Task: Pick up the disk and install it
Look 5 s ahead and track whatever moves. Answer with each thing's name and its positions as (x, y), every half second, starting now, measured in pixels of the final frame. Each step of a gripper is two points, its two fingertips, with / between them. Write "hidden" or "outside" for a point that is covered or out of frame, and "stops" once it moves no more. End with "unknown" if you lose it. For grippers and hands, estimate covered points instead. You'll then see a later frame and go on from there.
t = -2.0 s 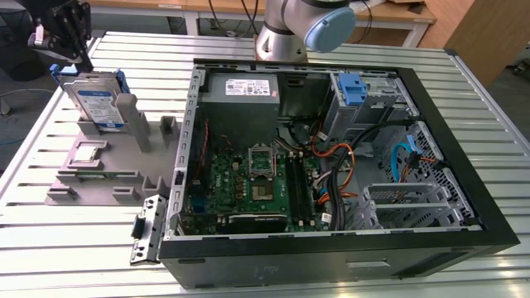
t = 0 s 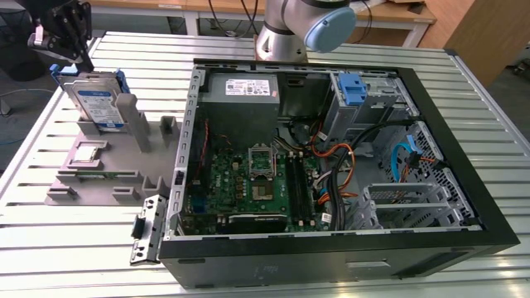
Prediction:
gripper: (87, 70)/(87, 71) (88, 69)/(86, 72) (90, 66)/(84, 75) (92, 62)/(81, 78) (93, 63)/(82, 79) (93, 65)/(83, 82) (95, 69)/(85, 85) (97, 73)/(88, 89) (98, 77)/(90, 93) stops

